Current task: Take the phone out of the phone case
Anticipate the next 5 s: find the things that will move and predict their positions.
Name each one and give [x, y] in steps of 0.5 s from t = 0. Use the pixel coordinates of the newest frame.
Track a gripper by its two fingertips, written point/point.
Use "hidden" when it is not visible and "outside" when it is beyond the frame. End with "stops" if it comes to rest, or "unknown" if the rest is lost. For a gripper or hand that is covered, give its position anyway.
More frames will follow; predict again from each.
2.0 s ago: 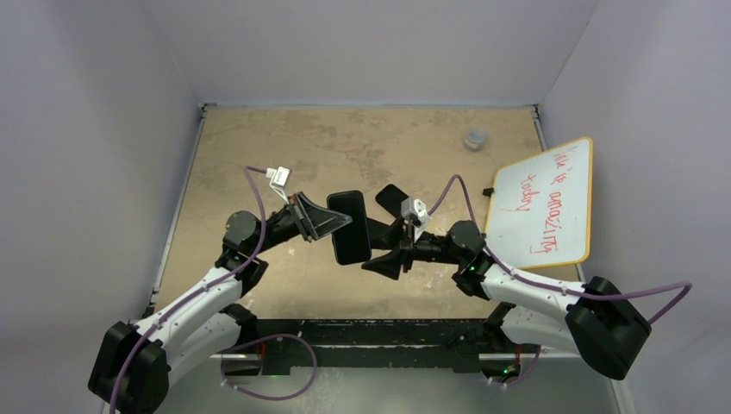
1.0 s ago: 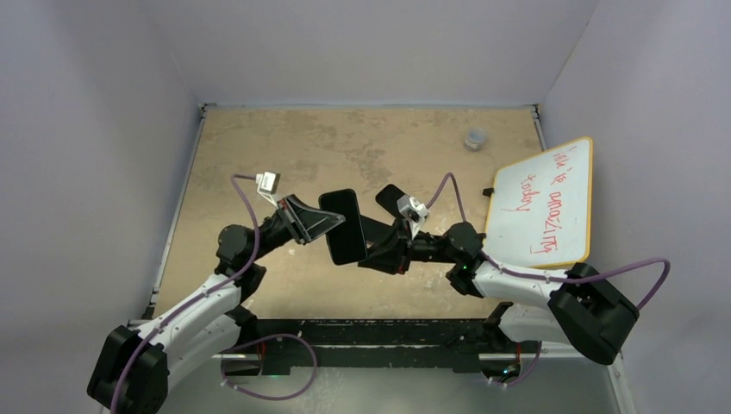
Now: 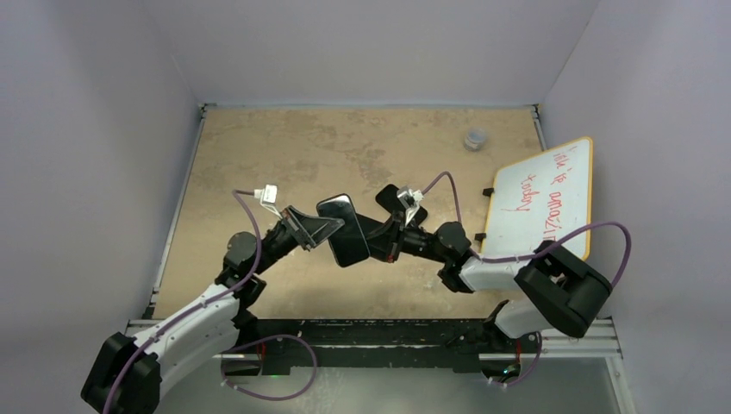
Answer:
black phone case: [343, 230] [346, 229] [345, 233] [346, 235] [347, 237] [348, 238] [349, 238] [351, 237] [351, 234] [356, 225] [370, 196]
robot's left gripper: [344, 223]/[345, 223] [321, 246]/[335, 242] [318, 251]/[344, 253] [334, 253]/[360, 267] [339, 248]/[360, 261] [339, 249]/[357, 261] [335, 249]/[350, 261] [339, 251]/[345, 256] [329, 244]/[331, 245] [335, 232]/[337, 233] [325, 239]/[328, 241]
robot's right gripper: [352, 242]/[352, 241] [355, 242]/[356, 241] [352, 245]/[354, 244] [355, 248]/[357, 248] [352, 254]/[354, 254] [350, 254]/[352, 254] [349, 254]/[351, 254] [347, 253]/[349, 253] [344, 250]/[346, 250] [340, 243]/[341, 243] [371, 211]/[373, 211]

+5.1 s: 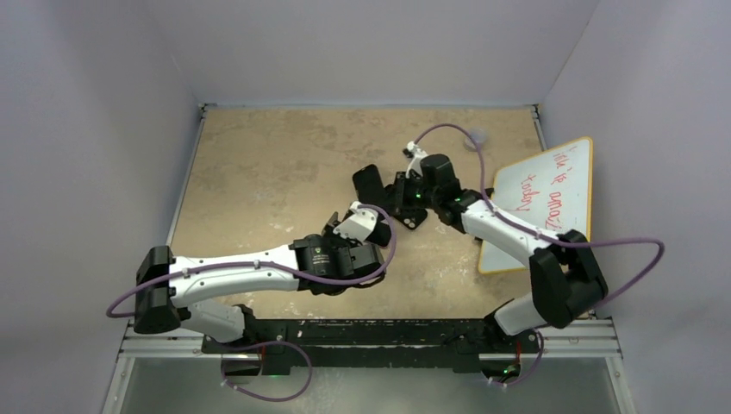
black smartphone: [337, 239] [338, 255] [336, 250] [358, 249] [359, 255] stops
black phone case: [372, 191] [413, 191] [425, 190] [429, 190] [431, 187] [432, 182] [424, 184] stops
robot's left gripper: [326, 242]/[329, 243] [332, 260]/[334, 261] [337, 262]/[339, 263] [356, 270]/[363, 276] [367, 272]/[388, 286] [357, 249]/[384, 261] [302, 208]/[336, 216] [277, 194]/[313, 201] [259, 196]/[294, 198] stops
robot's right gripper: [380, 206]/[383, 206] [419, 206]/[421, 206] [431, 206]/[433, 206] [435, 205]/[437, 205] [435, 208]/[437, 208] [438, 183]/[440, 183] [429, 195]/[435, 193] [439, 181]/[461, 176] [378, 214]/[399, 205] [351, 245]/[370, 234] [337, 250]/[354, 237]

